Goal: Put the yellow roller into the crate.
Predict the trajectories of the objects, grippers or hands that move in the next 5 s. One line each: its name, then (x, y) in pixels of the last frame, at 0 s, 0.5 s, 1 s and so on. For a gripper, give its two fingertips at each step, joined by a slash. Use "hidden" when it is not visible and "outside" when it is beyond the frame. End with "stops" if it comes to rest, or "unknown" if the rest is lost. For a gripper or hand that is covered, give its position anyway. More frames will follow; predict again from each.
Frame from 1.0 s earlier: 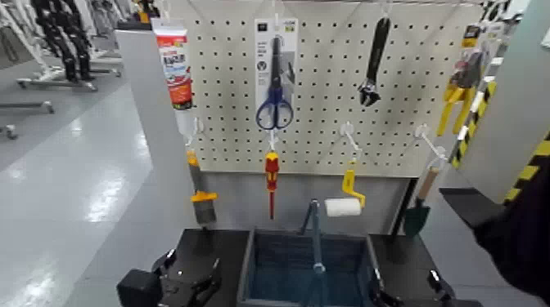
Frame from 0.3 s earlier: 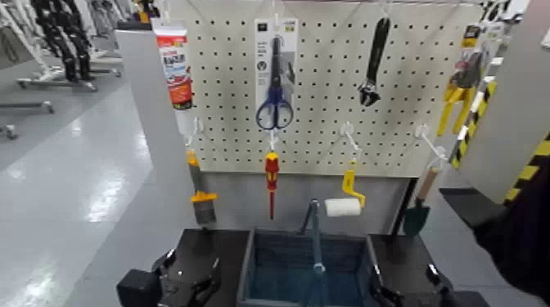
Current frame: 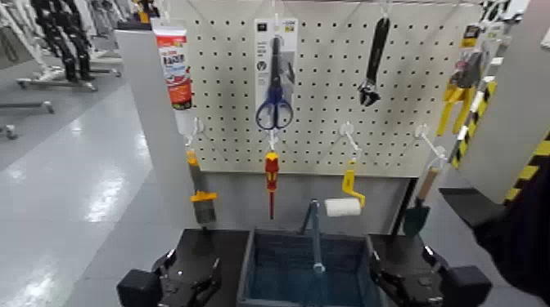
yellow paint roller: (347, 194) (347, 194) (347, 194) (347, 194) (347, 194) (347, 194) (347, 194) (347, 194) (346, 195) (350, 198) (358, 202)
robot's right gripper: (373, 259)/(424, 253) (367, 239)/(411, 226) (362, 220)/(400, 205) (351, 206)/(385, 187) (344, 195)/(374, 176) (331, 190)/(356, 171) (332, 180)/(342, 172) (338, 178)/(338, 178) (342, 178)/(342, 178) (343, 179)/(344, 178) (353, 181)/(354, 180)

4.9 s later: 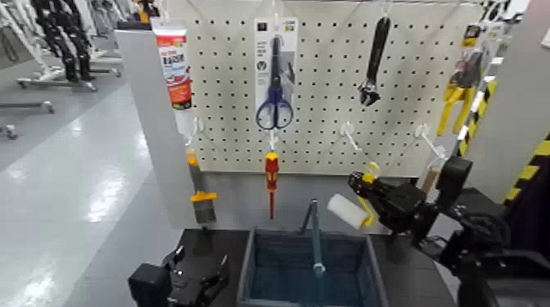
yellow paint roller: (357, 201) (363, 208) (357, 234) (338, 249) (326, 261) (323, 287) (323, 293) stops
robot's right gripper: (353, 180)/(353, 179) (359, 187)/(360, 186) (355, 212)/(356, 212) (335, 229)/(336, 228) (323, 240)/(324, 240) (322, 243)/(335, 236) (335, 244)/(363, 229) (355, 236)/(395, 220) (360, 250)/(410, 240) (358, 272)/(411, 264) (359, 280)/(413, 273)

